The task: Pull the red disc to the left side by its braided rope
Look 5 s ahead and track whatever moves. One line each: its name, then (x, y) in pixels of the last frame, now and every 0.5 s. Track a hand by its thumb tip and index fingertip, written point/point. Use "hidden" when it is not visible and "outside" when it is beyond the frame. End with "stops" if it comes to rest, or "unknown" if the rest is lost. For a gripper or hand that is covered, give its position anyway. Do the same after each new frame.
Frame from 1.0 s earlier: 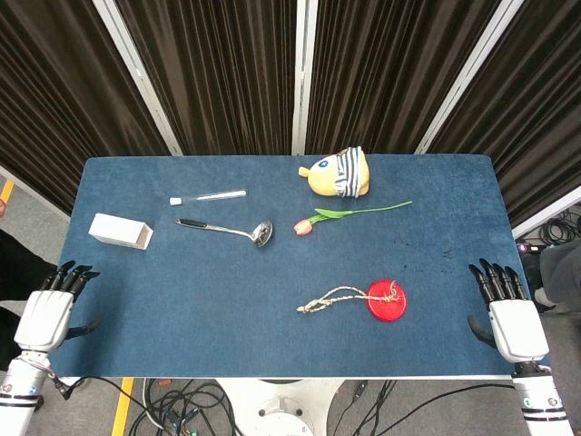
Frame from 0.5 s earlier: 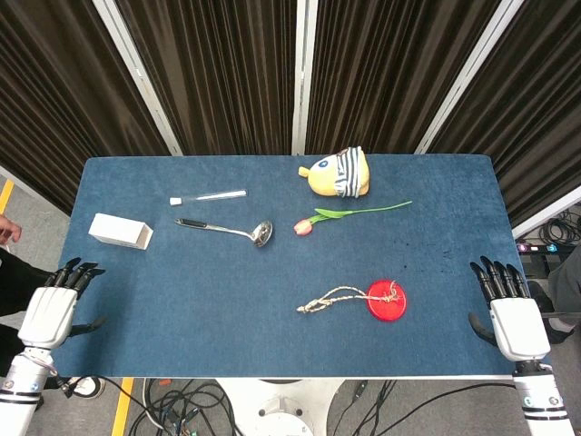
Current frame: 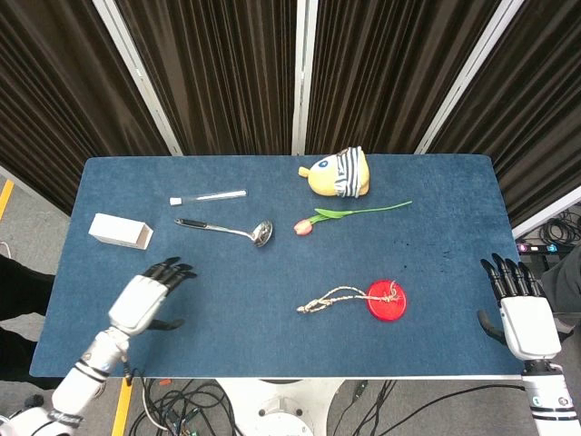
red disc: (387, 301) (387, 301) (387, 301) (387, 301) (387, 301) (387, 301) (387, 301) (387, 301) (387, 301) (357, 296) (296, 286)
braided rope: (345, 297) (345, 297) (345, 297) (345, 297) (346, 297) (347, 297) (346, 299) (344, 300) (334, 292) (298, 282) (234, 270)
left robot hand: (184, 321)/(197, 275) (251, 330)/(270, 287) (292, 332)/(314, 291) (307, 325)/(326, 289) (318, 311)/(330, 285) (319, 307)/(328, 290) (315, 310)/(320, 300) (306, 308)/(310, 301) (277, 290)/(280, 283) (228, 273)/(231, 267) (161, 260)/(164, 254)
right robot hand: (480, 311)/(482, 260) (492, 310)/(497, 258) (500, 310)/(508, 258) (506, 310)/(516, 258) (508, 310)/(518, 259) (508, 310)/(520, 259) (507, 308)/(519, 257) (506, 309)/(518, 257) (501, 309)/(510, 259) (491, 310)/(499, 260) (488, 309)/(495, 259)

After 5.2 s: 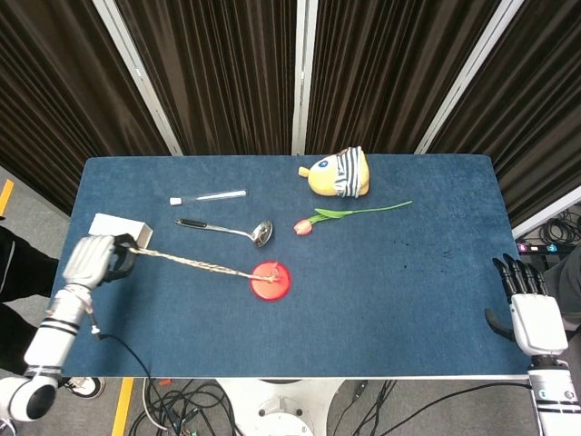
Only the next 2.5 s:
red disc: (270, 281) (197, 273) (162, 270) stops
braided rope: (206, 265) (126, 259) (100, 262) (137, 270) (160, 282) (162, 288)
left robot hand: (133, 255)/(136, 249) (49, 247)/(53, 242) (40, 246)/(46, 239) (123, 250)/(128, 245) (160, 261)/(165, 222) (116, 292)/(117, 229)

